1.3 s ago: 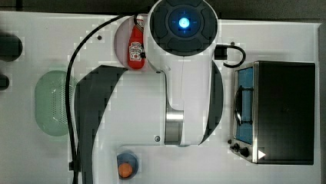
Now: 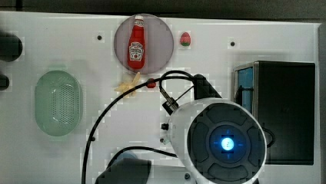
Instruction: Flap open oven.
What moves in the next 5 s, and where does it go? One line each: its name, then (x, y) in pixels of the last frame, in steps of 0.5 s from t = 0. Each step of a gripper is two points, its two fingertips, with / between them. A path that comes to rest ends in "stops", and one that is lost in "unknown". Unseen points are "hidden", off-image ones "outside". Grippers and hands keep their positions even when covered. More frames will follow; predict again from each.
blue oven door with black handle: (244, 106) (244, 106) (244, 106) (244, 106) (244, 106) (244, 106) (244, 106) (243, 106) (231, 105) (219, 104) (216, 104)
gripper: (187, 128)/(179, 119) (208, 117)/(199, 111) (252, 110)/(242, 107) (260, 108)/(250, 107) (259, 110)/(250, 109) (255, 112)/(246, 111) (255, 110)/(246, 110) (247, 106)/(238, 107) (227, 102)/(219, 102) (201, 103)/(194, 104) (200, 105)/(193, 105)

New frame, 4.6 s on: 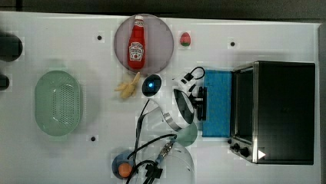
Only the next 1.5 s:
gripper: (199, 104)/(193, 105) (199, 104)/(192, 104) (192, 101)/(186, 100) (176, 88)/(169, 84)

